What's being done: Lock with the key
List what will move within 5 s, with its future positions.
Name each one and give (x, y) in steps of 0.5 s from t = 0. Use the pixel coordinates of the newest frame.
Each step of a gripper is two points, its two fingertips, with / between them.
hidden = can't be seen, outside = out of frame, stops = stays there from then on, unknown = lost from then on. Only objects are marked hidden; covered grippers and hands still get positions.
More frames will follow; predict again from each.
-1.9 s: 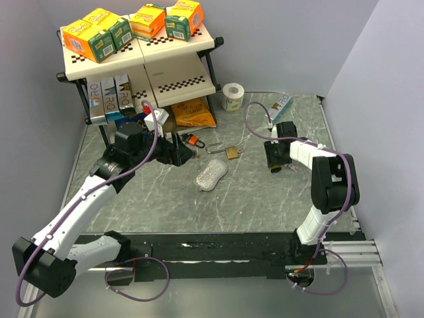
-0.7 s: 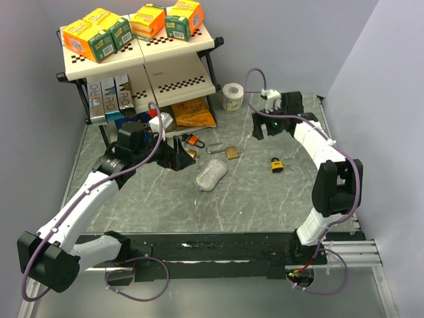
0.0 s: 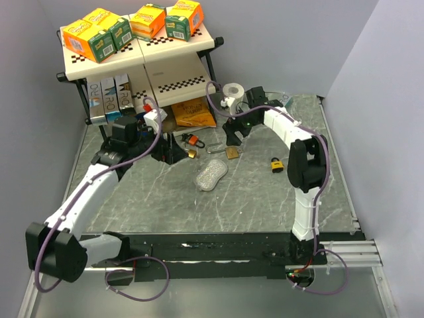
orange padlock: (195, 141) (195, 141) (195, 141) hidden hidden hidden hidden hidden (191, 128) (190, 110) (201, 118)
black-headed keys: (184, 138) hidden hidden hidden hidden hidden hidden hidden hidden (191, 138) (208, 141)
robot's left gripper: (174, 147)/(188, 154) (185, 133)/(188, 151) (189, 139)/(184, 154) (193, 133)/(188, 147) (197, 136)/(190, 148) (190, 142)/(184, 149) (183, 144)/(175, 154) (184, 147)/(179, 155) (189, 127)/(192, 137) (188, 120)/(196, 120) (208, 128)/(214, 124)
robot's right gripper: (227, 145)/(235, 131) (236, 143)/(245, 132) (238, 146)/(248, 135) (239, 149)/(248, 140) (241, 148)/(250, 139) (243, 149)/(252, 140) (243, 149)/(252, 141) (243, 148)/(253, 140) (250, 135)/(263, 125) (251, 144)/(264, 132) (218, 144)/(233, 131)

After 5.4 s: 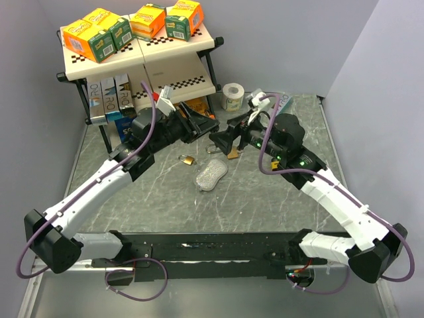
orange padlock: (205, 121) hidden hidden (234, 131) (225, 169) (224, 176) (224, 181) (223, 185) stops
black-headed keys: hidden hidden hidden (249, 156) (250, 181) (247, 184) (246, 186) (244, 186) (248, 195) (252, 194) hidden
robot's left gripper: (212, 126)/(218, 121) (216, 126)/(221, 120) (214, 126)/(224, 114) (191, 131)/(203, 140) (203, 163)/(203, 186) (214, 173)/(213, 185) (215, 182)/(215, 182) (213, 185)/(213, 185) (214, 185)/(214, 185) (216, 183)/(216, 184) (217, 187)/(217, 187)
robot's right gripper: (209, 135)/(226, 121) (211, 128)/(223, 120) (217, 124)/(223, 120) (234, 141)/(238, 136) (232, 173)/(232, 168) (232, 179)/(231, 175) (232, 182)/(230, 175) (233, 176)/(235, 159) (235, 194)/(233, 172) (231, 190)/(230, 183) (227, 194)/(226, 187)

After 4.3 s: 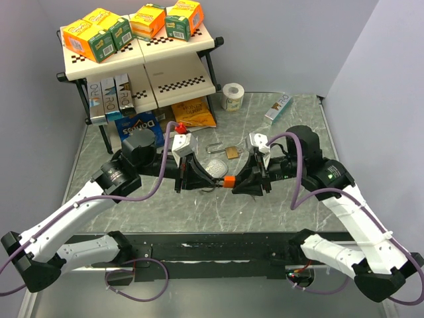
orange padlock: (226, 182) (225, 184) (224, 187) (222, 189) (220, 191) (219, 193) (220, 194) (218, 191) (214, 186) (212, 189) (214, 192)
black-headed keys: (252, 194) hidden hidden (237, 192) (237, 196) (237, 201) (237, 200) (238, 196) (248, 195) (275, 194) (287, 191)
robot's left gripper: (216, 183)/(216, 184) (216, 185)/(216, 186) (221, 191)/(221, 191) (218, 188)/(217, 188) (212, 193)/(212, 193) (213, 194)/(213, 194) (213, 194)/(213, 194) (212, 191)/(212, 191) (206, 186)/(206, 186) (205, 189)/(205, 190) (208, 192)/(208, 192)
robot's right gripper: (231, 190)/(231, 183) (229, 193)/(228, 186) (227, 195)/(225, 189) (228, 198)/(226, 184) (234, 186)/(234, 176) (235, 192)/(235, 181) (236, 196)/(235, 185) (235, 192)/(235, 192) (251, 184)/(251, 184) (282, 189)/(282, 189) (288, 186)/(288, 186)

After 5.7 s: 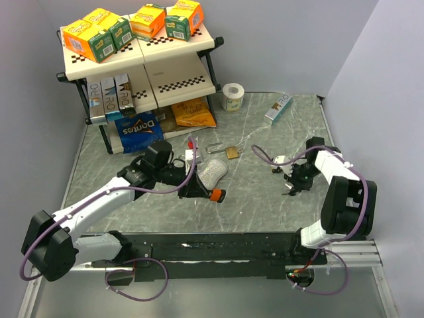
orange padlock: (214, 195) (215, 196) (221, 199) (224, 201) hidden hidden hidden hidden hidden hidden (278, 197)
robot's left gripper: (209, 195)/(209, 195) (209, 196)/(209, 196) (216, 199)/(216, 199) (220, 199)/(220, 199) (220, 192)/(221, 192) (218, 191)/(219, 191) (200, 179)/(205, 181) (196, 177)/(203, 181) (195, 173)/(202, 180) (188, 163)/(196, 178) (174, 164)/(180, 185)
robot's right gripper: (297, 190)/(297, 190) (297, 199)/(298, 192) (262, 184)/(266, 163) (232, 205)/(232, 181) (223, 206)/(223, 186) (224, 200)/(225, 187) (259, 198)/(264, 188) (276, 204)/(284, 198) (274, 202)/(282, 197) (270, 196)/(283, 189) (270, 163)/(286, 149)

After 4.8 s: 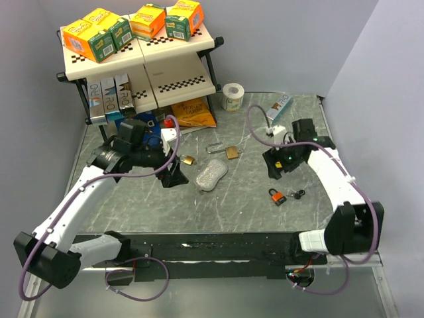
small brass padlock: (187, 160) (187, 160) (187, 160) (187, 160) (187, 160) hidden hidden hidden hidden hidden (207, 164)
robot's left gripper: (180, 162)/(188, 181) (173, 168)/(174, 190) (188, 159)/(181, 176) (191, 154)/(184, 168) (191, 158)/(187, 165) (185, 171)/(182, 178) (189, 167)/(186, 176) (199, 168)/(196, 178) (203, 167)/(200, 177) (202, 167)/(200, 176) (193, 153)/(193, 178)
robot's right gripper: (270, 176)/(285, 166) (271, 166)/(286, 149) (266, 175)/(281, 157) (266, 179)/(280, 163) (264, 178)/(278, 164) (254, 170)/(267, 160) (219, 165)/(227, 157) (206, 169)/(212, 165) (202, 171)/(205, 168) (202, 174)/(203, 173) (206, 169)/(206, 169)

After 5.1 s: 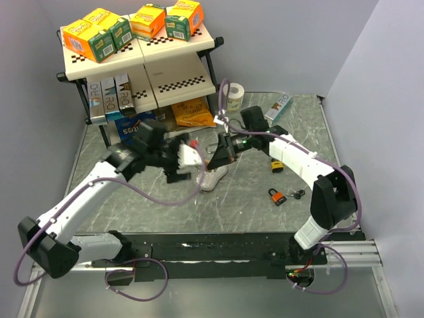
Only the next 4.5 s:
small brass padlock: (207, 164) (211, 168) (213, 172) (213, 176) (213, 178) (213, 180) (214, 183) (214, 188) (212, 190) (208, 186)
robot's left gripper: (190, 151)/(191, 176) (186, 153)/(189, 170) (202, 172)/(201, 185) (203, 177)/(203, 179) (204, 180)/(204, 180) (206, 181)/(206, 181) (208, 187)/(208, 187) (209, 191)/(209, 191) (210, 195)/(210, 196) (205, 191)/(205, 191)
robot's right gripper: (208, 167)/(208, 167) (221, 164)/(222, 163) (218, 176)/(218, 173) (217, 178)/(217, 176) (216, 180)/(216, 177) (217, 181)/(217, 179) (218, 185)/(218, 183) (217, 190)/(217, 188) (216, 194)/(216, 192) (213, 194)/(212, 179)

